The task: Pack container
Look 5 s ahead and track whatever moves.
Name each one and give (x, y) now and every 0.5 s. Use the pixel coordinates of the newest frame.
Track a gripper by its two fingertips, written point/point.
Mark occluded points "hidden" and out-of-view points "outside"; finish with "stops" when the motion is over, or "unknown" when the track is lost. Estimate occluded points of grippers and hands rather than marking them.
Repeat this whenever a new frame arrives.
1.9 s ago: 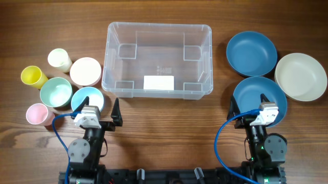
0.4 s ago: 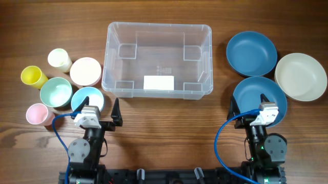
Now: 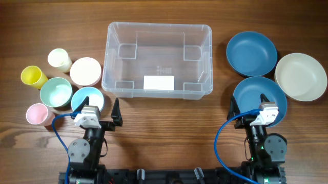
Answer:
left gripper: (87, 97)/(117, 98) (64, 114)/(100, 113) (50, 132)/(85, 124) (49, 125)/(77, 115) (59, 106)/(80, 100) (67, 98)/(84, 99) (76, 95)/(90, 102) (81, 97)/(92, 104) (76, 101)/(89, 109) (73, 101)/(87, 109) (79, 96)/(90, 102)

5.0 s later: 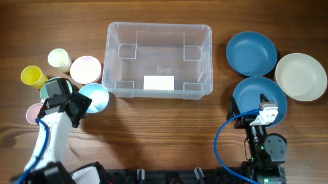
light blue bowl: (93, 98) (93, 98) (91, 99) (84, 91) (96, 63) (115, 53) (134, 42) (134, 53) stops
left gripper: (79, 96)/(90, 102) (81, 99)/(89, 103) (83, 102)/(89, 105) (73, 99)/(78, 102) (79, 70)/(84, 73) (101, 60)/(105, 62) (123, 49)/(126, 50) (125, 55)/(129, 56) (100, 49)/(108, 46) (69, 73)/(77, 69) (76, 77)/(86, 73)

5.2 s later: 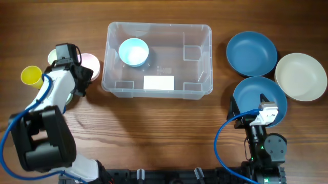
pale pink bowl: (85, 67) (85, 67) (84, 65) (83, 55) (109, 44) (137, 45) (133, 43) (134, 46) (134, 51) stops
left gripper: (79, 79)/(90, 75) (82, 79)/(90, 75) (80, 75)/(86, 73) (76, 68)/(81, 66) (98, 59)/(103, 58) (126, 56)/(130, 54) (123, 55)/(127, 52) (124, 57)/(130, 52) (111, 66)/(122, 59) (86, 77)/(98, 70) (69, 82)/(80, 77)

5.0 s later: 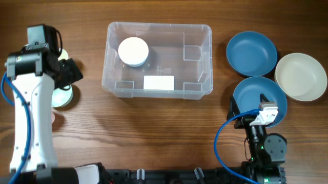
mint green bowl: (56, 92) (56, 92) (56, 92) (56, 92) (57, 92) (58, 92) (61, 91) (72, 80) (95, 48) (110, 44) (125, 41)
left gripper: (69, 82)/(79, 76) (71, 87)/(84, 82) (66, 91)/(79, 85) (66, 92)/(79, 87) (68, 91)/(76, 88) (69, 90)/(76, 88) (72, 89)/(77, 87) (85, 80)/(90, 79) (110, 59)/(115, 58) (124, 53)/(129, 52) (138, 48)/(143, 48)

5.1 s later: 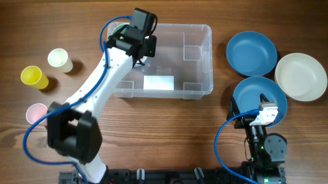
mint green bowl: (129, 40) (133, 51) stops
left gripper: (141, 47)/(147, 47) (143, 52)/(148, 51) (137, 57)/(147, 56) (72, 61)/(85, 54) (60, 64)/(73, 57) stops
right gripper: (232, 96)/(262, 94) (232, 96)/(262, 94) (232, 96)/(262, 94) (232, 96)/(262, 94) (232, 96)/(262, 94) (231, 97)/(257, 97) (230, 103)/(241, 93) (250, 105)/(260, 91) (264, 107)/(276, 96) (266, 111)/(275, 104) (267, 115)/(275, 111)

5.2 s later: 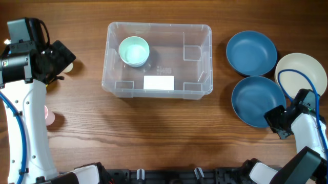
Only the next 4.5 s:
dark blue plate: (258, 102) (260, 88) (261, 74) (189, 60) (173, 54) (171, 60) (174, 64) stops
right gripper: (268, 116)/(274, 114) (274, 109)/(279, 105) (279, 101)/(284, 95) (216, 67)/(217, 61) (193, 53)/(194, 49) (189, 54)/(190, 49) (202, 57)/(203, 43) (289, 78)/(284, 66) (303, 98)/(297, 86) (306, 102)/(303, 93)

